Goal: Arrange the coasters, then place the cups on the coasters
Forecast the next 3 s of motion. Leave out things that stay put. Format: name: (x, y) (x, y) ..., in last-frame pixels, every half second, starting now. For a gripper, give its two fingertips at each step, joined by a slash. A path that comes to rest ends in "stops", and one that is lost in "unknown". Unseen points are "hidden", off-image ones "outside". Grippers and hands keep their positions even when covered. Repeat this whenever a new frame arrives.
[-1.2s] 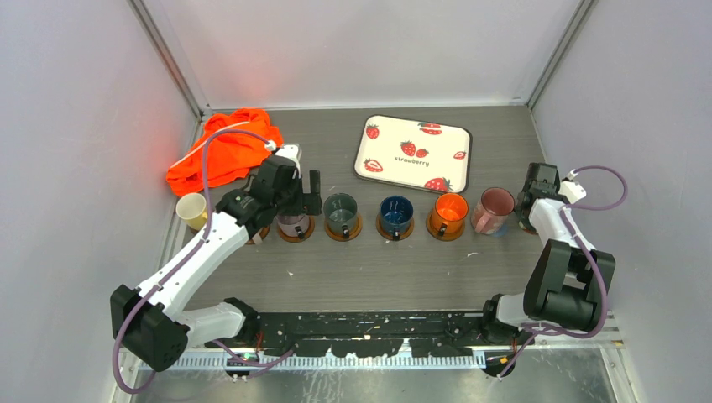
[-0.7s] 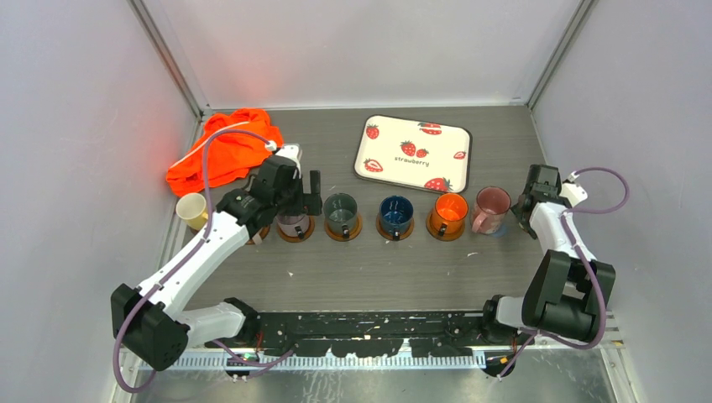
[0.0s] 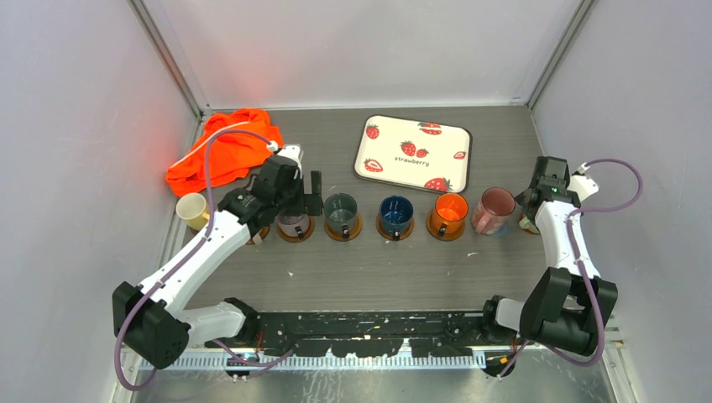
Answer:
robot's left gripper: (288, 203)/(322, 204) (288, 203)/(322, 204) (291, 190)/(325, 192) (290, 177)/(325, 182) stops
robot's right gripper: (529, 208)/(546, 229) (522, 174)/(545, 201) (461, 149)/(492, 167) (445, 149)/(477, 165) stops

